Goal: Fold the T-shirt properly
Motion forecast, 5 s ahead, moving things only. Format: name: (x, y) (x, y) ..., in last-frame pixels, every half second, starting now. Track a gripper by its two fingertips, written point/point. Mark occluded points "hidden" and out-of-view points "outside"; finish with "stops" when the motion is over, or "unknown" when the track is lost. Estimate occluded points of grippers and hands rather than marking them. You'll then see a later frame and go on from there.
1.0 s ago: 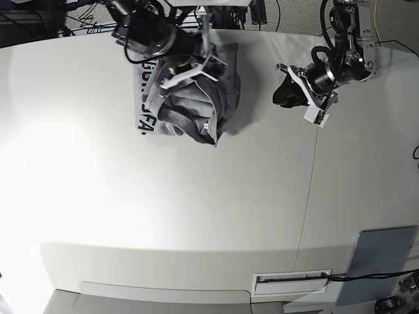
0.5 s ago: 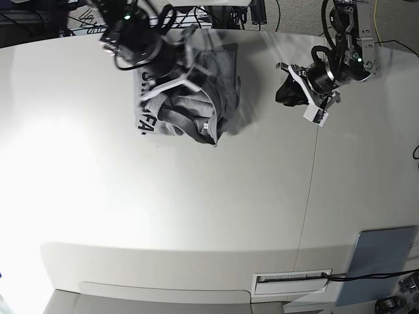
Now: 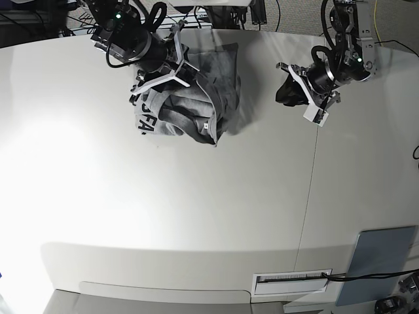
grey T-shirt with black lettering: (188, 92) (188, 92) (188, 92) (188, 91) (191, 89) (196, 88) (198, 87) (198, 87) (198, 87) (219, 96) (239, 98)
robot's left gripper: (284, 106)/(278, 103) (284, 106)/(278, 103) (284, 106)/(278, 103) (284, 106)/(278, 103) (284, 106)/(278, 103) (284, 106)/(278, 103) (284, 106)/(278, 103) (264, 87)/(264, 86) (236, 64)/(236, 63) (267, 114)/(267, 113) (291, 145)/(291, 145)
robot's right gripper: (185, 71)/(178, 82) (193, 67)/(186, 78) (189, 63)/(182, 74) (193, 71)/(192, 72) (248, 75)/(247, 77) (265, 72)/(264, 74) (274, 57)/(265, 75) (205, 126)/(204, 126) (166, 121)/(166, 121) (180, 97)/(179, 98) (195, 103)/(195, 104)

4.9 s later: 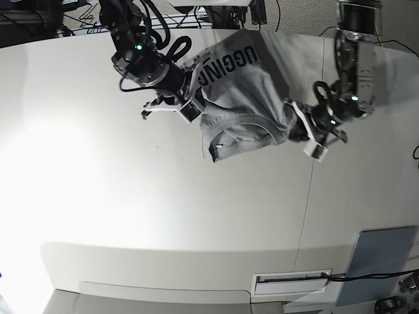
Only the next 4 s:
robot's left gripper: (289, 139)/(289, 138) (299, 106)/(298, 106) (292, 136)/(292, 136) (333, 128)/(332, 127) (359, 59)/(359, 59) (343, 19)/(343, 19) outside (283, 8)/(281, 8) (283, 13)/(280, 14)
robot's right gripper: (202, 97)/(202, 97) (163, 85)/(163, 86) (197, 70)/(197, 70) (162, 86)/(162, 86) (117, 45)/(117, 46) outside outside outside (129, 14)/(129, 14)

